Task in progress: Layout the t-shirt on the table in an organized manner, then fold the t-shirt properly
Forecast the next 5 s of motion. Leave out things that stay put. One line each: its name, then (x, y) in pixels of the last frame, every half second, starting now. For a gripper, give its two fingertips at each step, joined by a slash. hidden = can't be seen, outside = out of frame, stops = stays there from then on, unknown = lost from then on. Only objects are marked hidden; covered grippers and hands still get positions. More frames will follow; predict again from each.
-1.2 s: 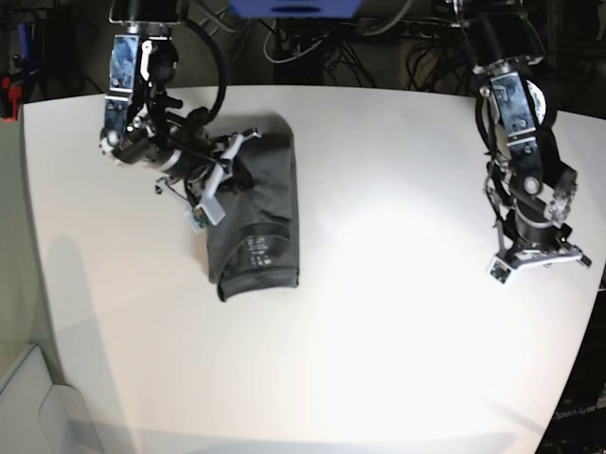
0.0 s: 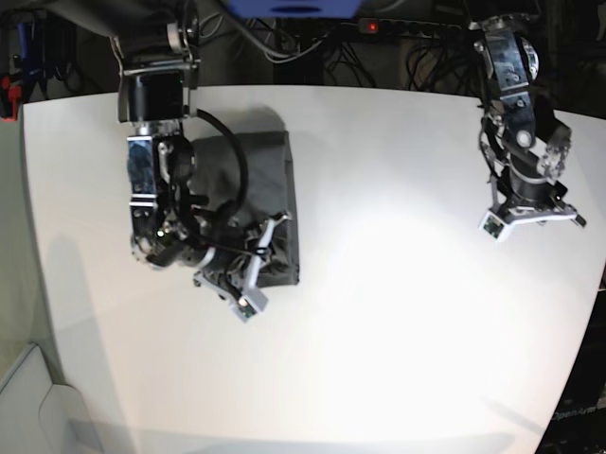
robot's left gripper: (531, 214)/(523, 207) (525, 190)/(517, 184) (498, 192)/(489, 186) (459, 134)/(459, 134) (436, 65)/(436, 65) outside outside outside (387, 4)/(386, 4) (390, 25)/(390, 25) (389, 22)/(389, 22)
robot's right gripper: (285, 260)/(283, 261) (287, 268)/(286, 269) (257, 298)/(255, 298) (182, 202)/(180, 203) (123, 123)/(121, 123) (141, 18)/(140, 18) outside outside outside (187, 14)/(185, 13) (187, 9)/(185, 9)

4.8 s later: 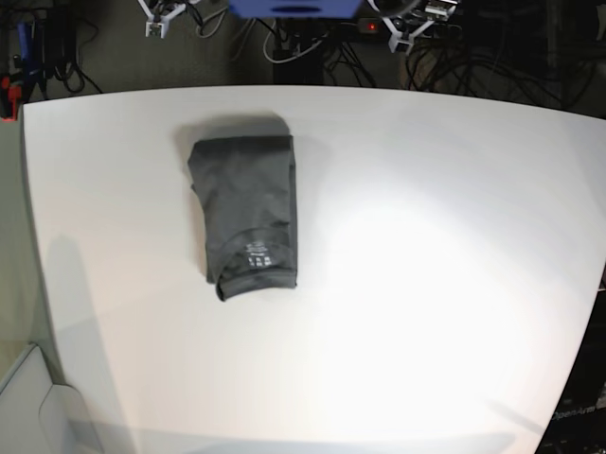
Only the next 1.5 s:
robot's left gripper: (383, 13)/(383, 13) (390, 25)/(390, 25) (385, 12)/(384, 12) (381, 14)/(381, 14)

